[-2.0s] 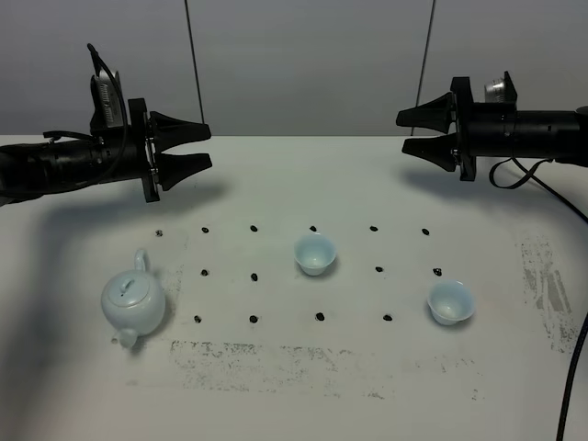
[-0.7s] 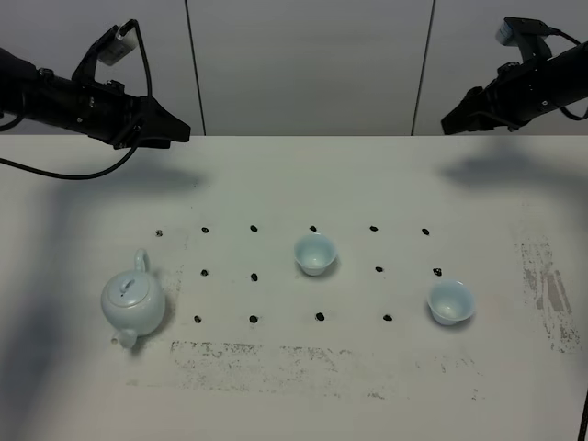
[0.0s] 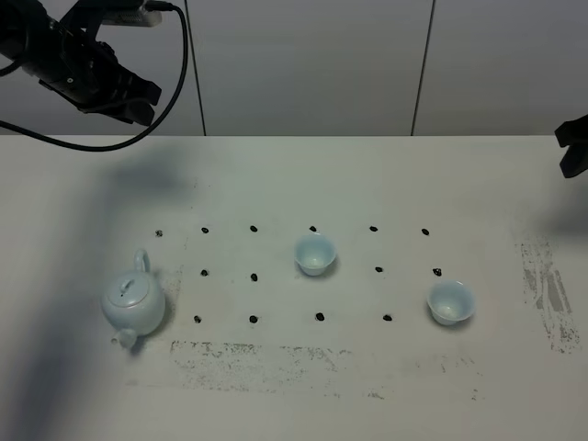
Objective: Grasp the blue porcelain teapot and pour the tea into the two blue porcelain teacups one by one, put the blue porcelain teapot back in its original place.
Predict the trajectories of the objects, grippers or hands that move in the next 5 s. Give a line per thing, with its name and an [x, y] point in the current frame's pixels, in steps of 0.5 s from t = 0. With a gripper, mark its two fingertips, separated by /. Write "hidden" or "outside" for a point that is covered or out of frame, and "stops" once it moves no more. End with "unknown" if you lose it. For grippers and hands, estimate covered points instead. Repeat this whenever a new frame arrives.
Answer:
left gripper: [160, 95]/[152, 117] [133, 138]/[120, 135] [121, 160]/[107, 146] [121, 162]/[107, 147] [120, 161]/[113, 145] [119, 160]/[115, 143] [119, 159]/[114, 142] [142, 168]/[133, 150] [176, 183]/[162, 162] [204, 202]/[184, 180] [203, 238]/[181, 218]

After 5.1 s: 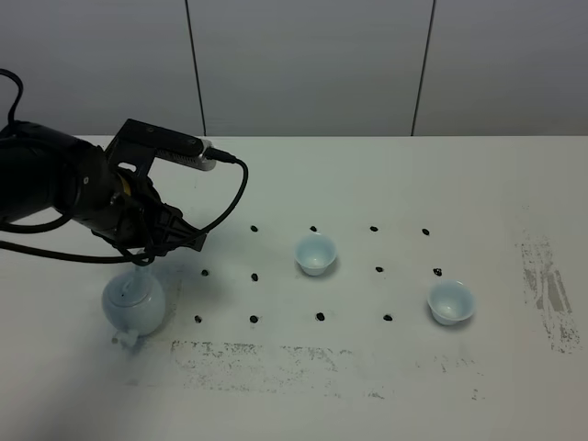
left gripper: [203, 243]/[180, 224] [187, 259]/[168, 236] [172, 263]/[153, 245] [155, 263]/[136, 247] [143, 264]/[124, 250] [137, 239]/[112, 215] [135, 233]/[109, 221] [125, 256]/[97, 250] [102, 278]/[76, 263] [82, 301]/[65, 272] [86, 325]/[84, 288]

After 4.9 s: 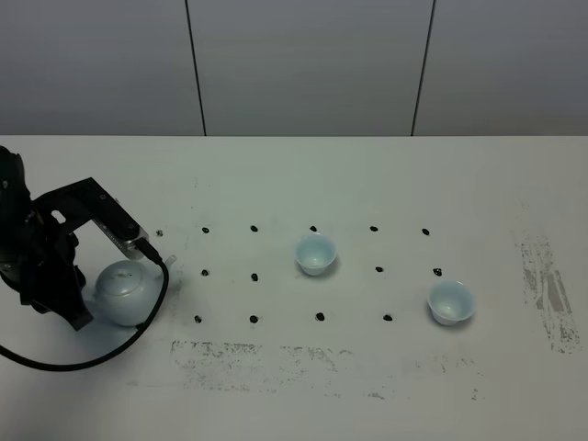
pale blue porcelain teapot: [127, 293] [127, 293] [128, 293] [132, 290] [132, 289] [186, 253] [249, 210] [310, 181] [364, 190] [416, 200] [419, 203]
left gripper: [85, 324]/[82, 288] [86, 331]/[92, 294] [86, 338]/[97, 303] [91, 339]/[103, 305] [93, 341]/[103, 305] [140, 305]/[155, 267] [196, 262]/[217, 223] [248, 231]/[277, 191] [289, 230]/[330, 192] [328, 229]/[381, 194] [329, 228]/[383, 193]

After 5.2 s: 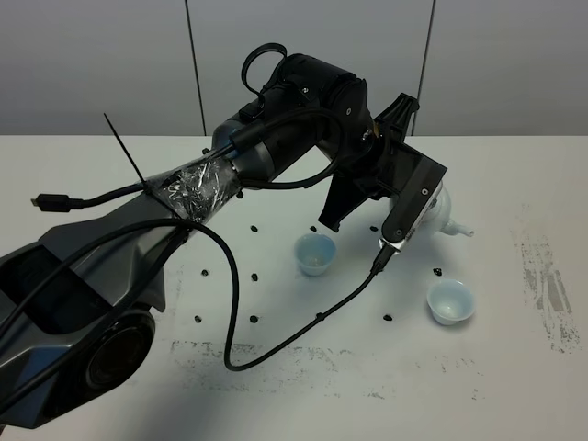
pale blue porcelain teapot: [420, 205] [420, 217] [419, 227] [417, 233] [421, 241] [420, 240] [420, 239] [421, 239] [421, 237] [426, 238] [431, 238]
left gripper: [329, 228]/[384, 192] [332, 237]/[385, 202] [334, 243]/[386, 210] [335, 243]/[386, 211] [339, 243]/[391, 215] [340, 242]/[391, 214] [340, 241]/[392, 213] [342, 240]/[394, 211] [342, 235]/[396, 209] [348, 227]/[404, 207] [356, 217]/[413, 205]

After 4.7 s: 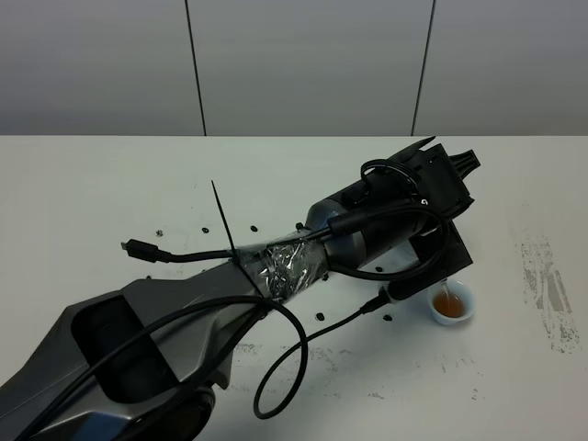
pale blue porcelain teapot: [429, 239] [432, 237] [438, 243] [438, 243] [429, 239] [425, 229] [386, 247] [380, 278] [378, 303] [367, 261] [312, 205]
left gripper: [352, 223]/[409, 207] [359, 213]/[417, 203] [366, 212]/[425, 208] [363, 218]/[422, 209] [352, 229]/[406, 209] [343, 243]/[393, 209] [312, 283]/[353, 243] [332, 330]/[352, 286] [341, 362]/[351, 315] [324, 323]/[339, 272] [252, 259]/[281, 209]

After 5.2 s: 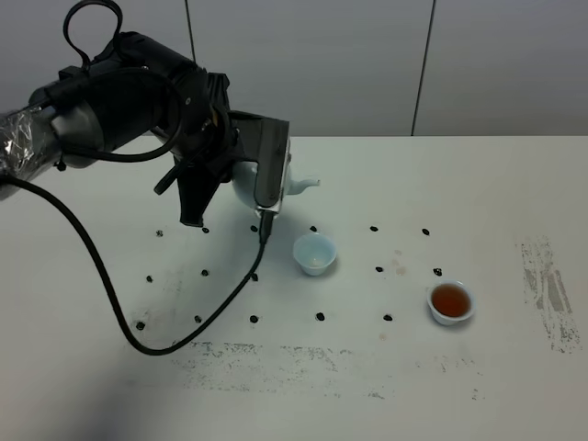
pale blue porcelain teapot: [264, 182] [250, 187] [263, 194] [274, 198] [281, 199] [288, 202] [292, 201] [295, 201] stops
left gripper: [191, 224]/[231, 178] [172, 219]/[217, 174] [185, 214]/[233, 173] [196, 207]/[247, 171] [204, 197]/[258, 169] [213, 190]/[269, 170] [219, 184]/[276, 168] [223, 181]/[280, 167] [227, 177]/[285, 167] stops

